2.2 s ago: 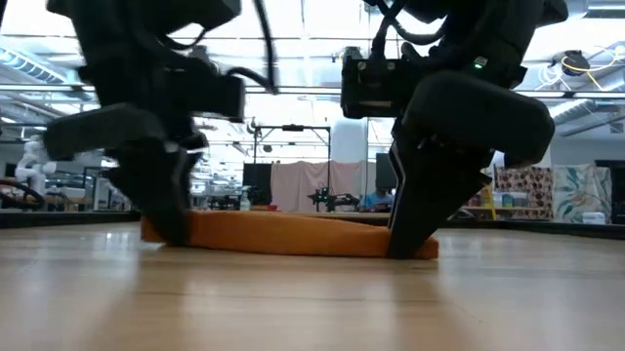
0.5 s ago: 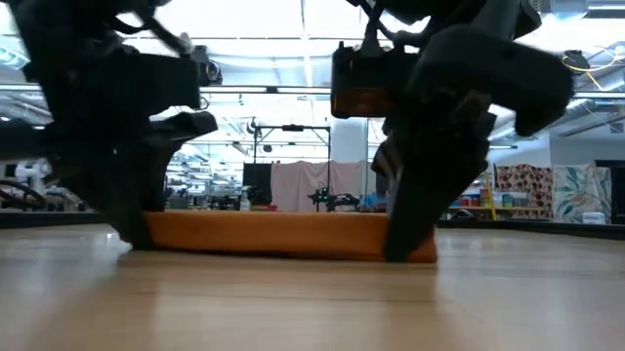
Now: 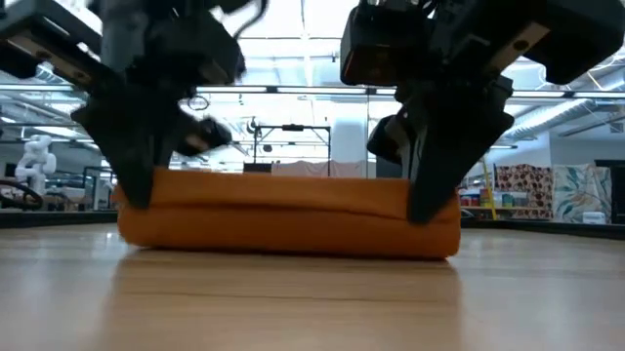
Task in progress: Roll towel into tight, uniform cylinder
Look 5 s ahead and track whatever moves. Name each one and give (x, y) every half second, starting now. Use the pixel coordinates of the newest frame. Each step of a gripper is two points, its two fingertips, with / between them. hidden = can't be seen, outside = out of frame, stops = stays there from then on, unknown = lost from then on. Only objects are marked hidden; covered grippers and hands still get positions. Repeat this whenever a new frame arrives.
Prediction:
orange towel: (289, 214) (284, 227) (300, 229) (306, 229) (308, 229) (310, 229) (303, 230) stops
robot's left gripper: (140, 207)/(139, 207) (133, 231)/(133, 230) (164, 246)/(163, 246) (172, 245)/(172, 245) (174, 246)/(174, 245) (200, 245)/(183, 238) (193, 181)/(153, 179) (187, 160)/(140, 187) (191, 236)/(169, 249) (135, 223)/(134, 223) (138, 261)/(138, 261)
robot's right gripper: (415, 241)/(415, 241) (432, 249)/(429, 251) (461, 239)/(442, 232) (412, 224)/(400, 200) (400, 264)/(398, 251) (402, 299)/(402, 298) (388, 312)/(388, 312) (383, 310)/(383, 310) (383, 310)/(383, 310) (417, 267)/(413, 270) (445, 199)/(425, 198)

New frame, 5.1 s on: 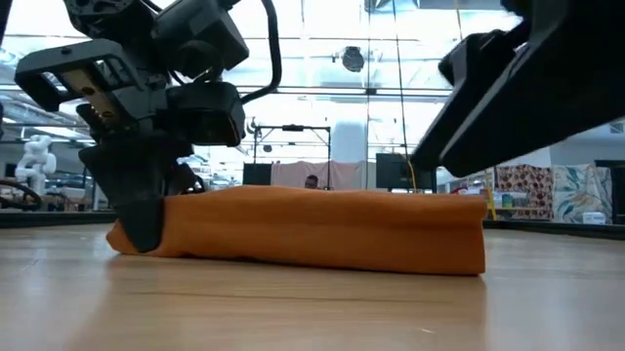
orange towel: (303, 229) (303, 232) (302, 235) (296, 237) (293, 238) (293, 237) (299, 233) (301, 230) (297, 229) (293, 228) (291, 227)
robot's left gripper: (140, 261)/(140, 261) (141, 258)/(141, 257) (159, 259)/(147, 253) (168, 167)/(112, 148) (139, 178)/(76, 207) (171, 227)/(146, 241) (92, 234)/(90, 233) (146, 241)/(145, 240) stops
robot's right gripper: (433, 198)/(410, 191) (392, 240)/(389, 229) (414, 301)/(415, 301) (435, 329)/(435, 329) (409, 317)/(409, 318) (410, 318)/(410, 318) (428, 246)/(423, 249) (472, 158)/(437, 148) (412, 306)/(389, 266) (388, 272)/(382, 240) (386, 254)/(386, 225)

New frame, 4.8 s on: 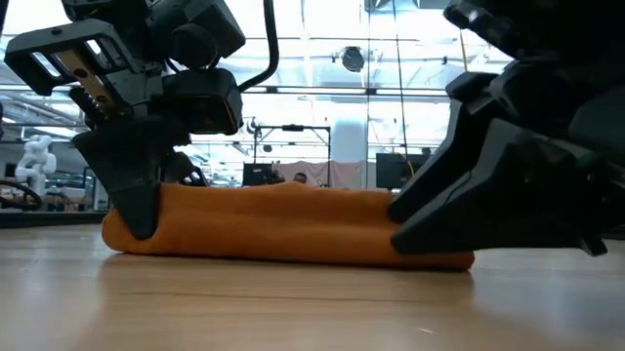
orange towel: (291, 227) (291, 226) (287, 230) (289, 231) (288, 232) (289, 233) (291, 234) (295, 235) (304, 237) (313, 239) (328, 241)
robot's left gripper: (143, 237)/(143, 237) (143, 237)/(143, 237) (144, 236)/(144, 236) (167, 245)/(147, 230) (167, 123)/(93, 90) (138, 182)/(56, 217) (86, 152)/(29, 171) (110, 158)/(50, 205) (154, 200)/(120, 234) (173, 215)/(131, 256) (196, 243)/(159, 275)
robot's right gripper: (387, 264)/(385, 235) (393, 257)/(389, 221) (394, 296)/(394, 259) (411, 334)/(412, 327) (418, 349)/(419, 349) (416, 318)/(417, 319) (413, 316)/(414, 316) (410, 313)/(412, 314) (408, 312)/(410, 313) (409, 312)/(411, 313) (424, 322)/(425, 323)

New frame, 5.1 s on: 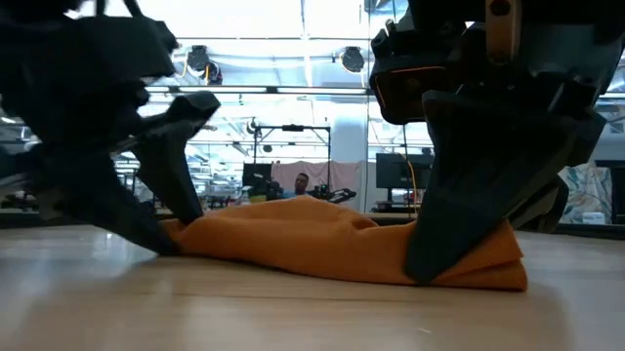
orange towel: (332, 242) (332, 238) (311, 255) (319, 252) (327, 249) (337, 250) (347, 253) (350, 247) (354, 240) (358, 240) (363, 241)
robot's left gripper: (195, 255)/(167, 279) (167, 252)/(166, 253) (54, 236)/(51, 236) (116, 201)/(115, 201) (143, 225)/(142, 224) (148, 235)/(147, 234) (154, 234)/(152, 233) (160, 235)/(158, 234) (183, 196)/(135, 169) (181, 139)/(100, 158) (219, 201)/(138, 248)
robot's right gripper: (428, 325)/(429, 326) (450, 337)/(450, 338) (517, 346)/outside (503, 186)/(482, 213) (483, 134)/(467, 162) (456, 249)/(456, 248) (461, 207)/(464, 211) outside/(493, 325) outside/(495, 349) outside outside

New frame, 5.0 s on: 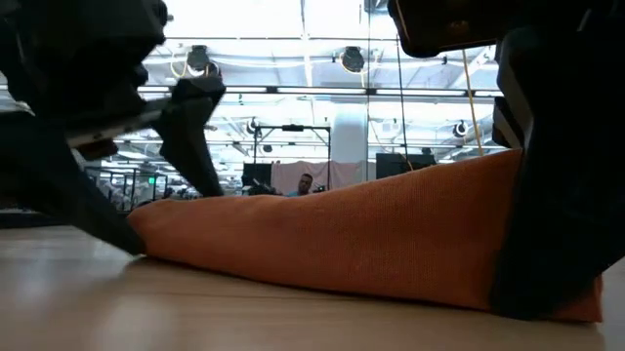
orange towel: (363, 241) (274, 232) (184, 224) (168, 230) (171, 240) (171, 240) (160, 238) (158, 234) (173, 233) (186, 233) (188, 236)
robot's left gripper: (219, 201)/(138, 248) (166, 248)/(159, 251) outside outside outside outside outside outside outside outside outside
robot's right gripper: outside (462, 331)/(462, 329) (346, 302)/(346, 300) (354, 163)/(356, 160) (278, 286)/(318, 238) (291, 320)/(299, 311) (284, 301)/(286, 301) (228, 262)/(231, 263) (225, 253)/(227, 255) (236, 252)/(238, 254) (254, 186)/(268, 214)

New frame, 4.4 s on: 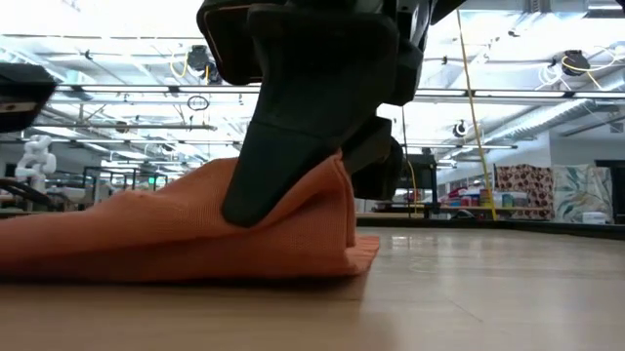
orange towel: (186, 232) (188, 235) (190, 239) (196, 237) (201, 235) (205, 236) (206, 238) (205, 238) (212, 235) (224, 229) (227, 231)
robot's left gripper: outside outside (12, 201)/(4, 199) (36, 204)/(29, 201) (87, 220)/(75, 216) (71, 158)/outside (39, 156)/outside (111, 202)/(30, 252) (46, 253)/(40, 255) (68, 237)/(63, 235) (82, 243)/(77, 241)
robot's right gripper: (236, 252)/(238, 254) (235, 222)/(246, 239) (264, 122)/(294, 155) (243, 237)/(304, 223) (274, 303)/(296, 296) (306, 317)/(311, 316) (302, 328)/(305, 327) (302, 335)/(305, 334) (323, 321)/(332, 310) (293, 140)/(323, 140) (317, 284)/(345, 246)

